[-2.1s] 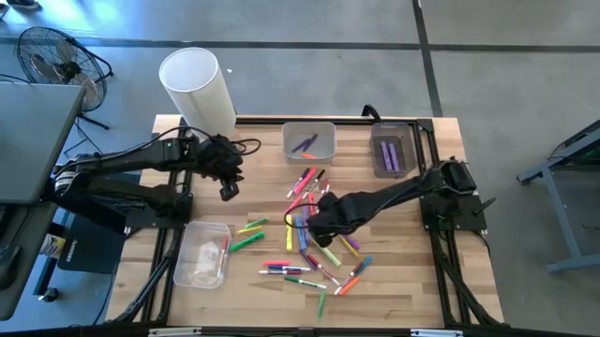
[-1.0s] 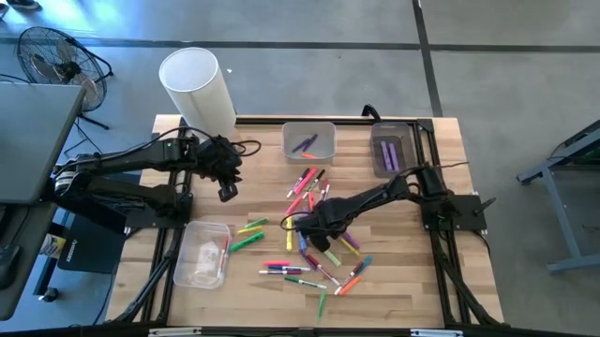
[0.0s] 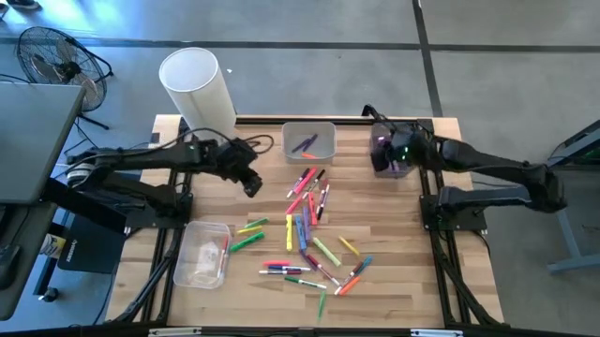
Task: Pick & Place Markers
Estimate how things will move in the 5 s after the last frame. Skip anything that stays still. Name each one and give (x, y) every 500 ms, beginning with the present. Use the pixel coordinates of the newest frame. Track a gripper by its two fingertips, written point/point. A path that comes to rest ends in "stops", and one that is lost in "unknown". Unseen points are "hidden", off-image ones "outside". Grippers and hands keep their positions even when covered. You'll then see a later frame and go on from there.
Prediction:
thick yellow marker: (289, 233) (289, 233) (289, 233) (289, 233) (289, 233) (289, 233) (289, 233) (284, 238) (278, 242) hidden hidden
robot's left gripper: (259, 177)/(262, 181) (272, 194)/(276, 197) (276, 193)/(281, 197) (277, 200)/(282, 203) (287, 216)/(289, 217) (285, 222)/(290, 224) (285, 219)/(292, 222) (286, 229)/(293, 232) (279, 222)/(282, 224) (313, 168)/(316, 171) (339, 162)/(342, 165)
robot's right gripper: (378, 145)/(381, 144) (387, 137)/(392, 134) (387, 137)/(393, 134) (391, 153)/(392, 153) (390, 160)/(390, 160) (391, 161)/(392, 161) (391, 161)/(391, 161) (391, 162)/(391, 162) (390, 164)/(390, 163) (368, 173)/(369, 168) (344, 193)/(342, 179)

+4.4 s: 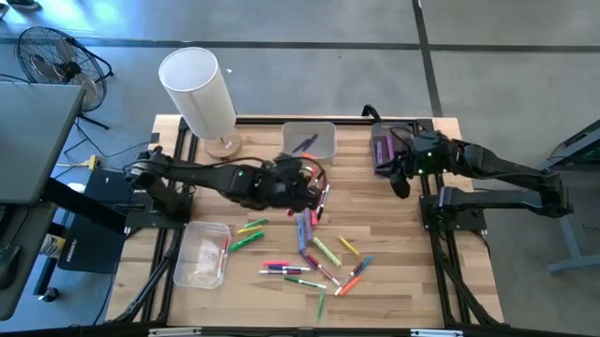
thick yellow marker: hidden hidden (344, 168) (351, 174) (354, 164) (378, 142) (390, 142) (386, 154) (389, 157) (383, 157) (382, 157)
robot's left gripper: (305, 173)/(308, 175) (335, 160)/(338, 163) (347, 161)/(350, 164) (354, 166)/(356, 170) (344, 154)/(355, 166) (282, 160)/(293, 167) (262, 178)/(271, 185) (256, 197)/(262, 205) (261, 203)/(265, 213) (262, 212)/(265, 222) (262, 214)/(265, 223)
robot's right gripper: (373, 173)/(374, 169) (348, 192)/(346, 179) (335, 190)/(333, 177) (335, 186)/(334, 183) (342, 168)/(342, 166) (372, 134)/(374, 133) (382, 140)/(385, 139) (383, 146)/(388, 144) (375, 150)/(382, 149) (385, 132)/(389, 130) (383, 136)/(385, 135)

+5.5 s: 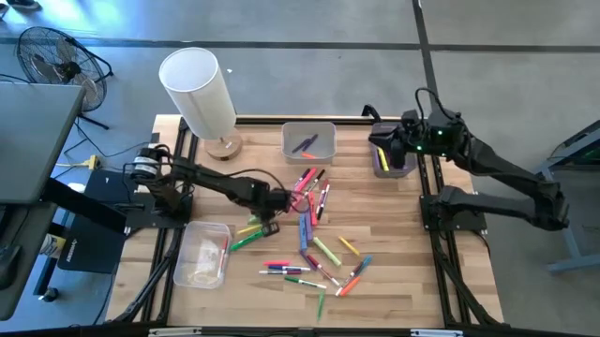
small green marker: (259, 219) (277, 198) hidden hidden hidden hidden (327, 136) hidden hidden hidden (313, 154)
robot's left gripper: (271, 210)/(271, 211) (303, 175)/(303, 176) (327, 148)/(328, 149) (341, 145)/(342, 146) (347, 149)/(347, 151) (340, 137)/(344, 146) (281, 126)/(285, 134) (264, 161)/(268, 168) (262, 165)/(266, 173) (259, 166)/(264, 174) (266, 186)/(271, 195)
robot's right gripper: (368, 139)/(369, 136) (340, 158)/(340, 155) (332, 165)/(332, 155) (329, 160)/(328, 148) (327, 155)/(327, 153) (327, 153)/(327, 151) (322, 141)/(323, 140) (311, 136)/(312, 135) (313, 145)/(315, 143) (312, 145)/(316, 141) (332, 133)/(336, 129)

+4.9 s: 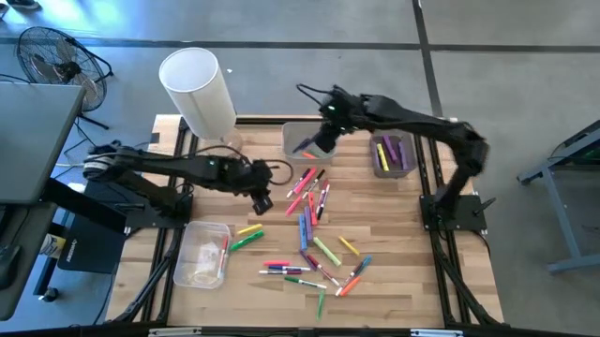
thick green marker: (247, 242) (247, 242) (247, 242) (249, 247) (275, 233) (315, 206) (355, 179) (358, 176) (370, 171) (369, 157) (371, 138)
robot's left gripper: (266, 182)/(271, 191) (267, 205)/(271, 214) (257, 231)/(262, 239) (258, 238)/(263, 245) (272, 227)/(274, 230) (332, 175)/(334, 179) (366, 170)/(368, 174) (366, 167)/(368, 171) (376, 166)/(377, 170) (374, 154)/(375, 158) (349, 126)/(352, 141)
robot's right gripper: (325, 130)/(329, 125) (363, 169)/(364, 168) (363, 195)/(363, 195) (363, 198)/(363, 198) (363, 197)/(363, 196) (352, 195)/(352, 189) (352, 189)/(351, 176) (353, 192)/(351, 178) (350, 177)/(349, 166) (349, 158)/(349, 156) (358, 131)/(360, 130)

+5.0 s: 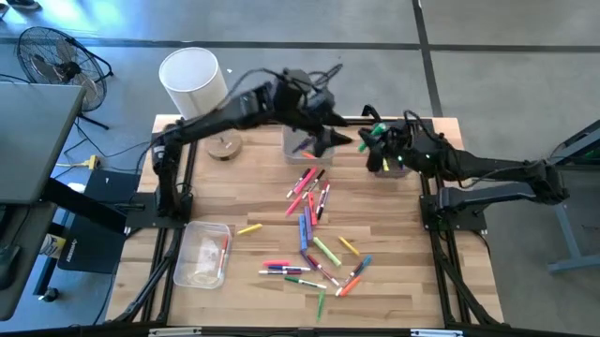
thick green marker: (371, 138) (377, 144) (384, 151) (387, 155) stops
white marker with maroon cap: (280, 272) (280, 272) (280, 272) (280, 272) (280, 272) (280, 272) (280, 272) (280, 272) (256, 266) (226, 257) hidden
robot's left gripper: (349, 126)/(352, 141) (322, 136)/(325, 150) (292, 144)/(300, 155) (288, 178)/(294, 192) (274, 236)/(276, 250) (266, 268)/(267, 282) (264, 271)/(264, 284) (264, 278)/(264, 279) (264, 266)/(265, 267) (213, 255)/(213, 256) (205, 273)/(207, 274)
robot's right gripper: (358, 131)/(360, 130) (382, 127)/(384, 127) (387, 146)/(391, 145) (387, 136)/(392, 134) (392, 151)/(393, 150) (390, 159)/(390, 158) (390, 162)/(390, 161) stops

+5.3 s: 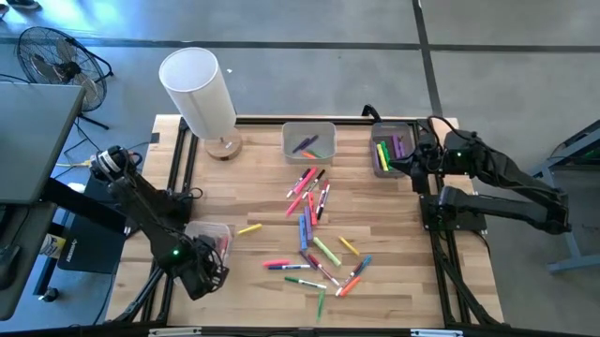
small yellow marker: (349, 245) (349, 245) (349, 245) (349, 245) (349, 245) hidden hidden hidden hidden (330, 132) hidden
robot's left gripper: (204, 271)/(210, 274) (216, 247)/(219, 248) (277, 224)/(277, 224) (290, 209)/(290, 209) (273, 191)/(273, 191) (264, 191)/(264, 191) (261, 188)/(261, 188) (260, 189)/(260, 189) (269, 185)/(269, 185) (272, 179)/(272, 179) (268, 179)/(268, 179)
robot's right gripper: (387, 164)/(387, 163) (387, 164)/(387, 163) (385, 167)/(385, 167) (376, 172)/(376, 172) (360, 203)/(360, 203) (353, 250)/(355, 247) (347, 251)/(352, 244) (349, 248)/(350, 247) (355, 196)/(356, 194) (323, 134)/(324, 133) (311, 140)/(312, 139)

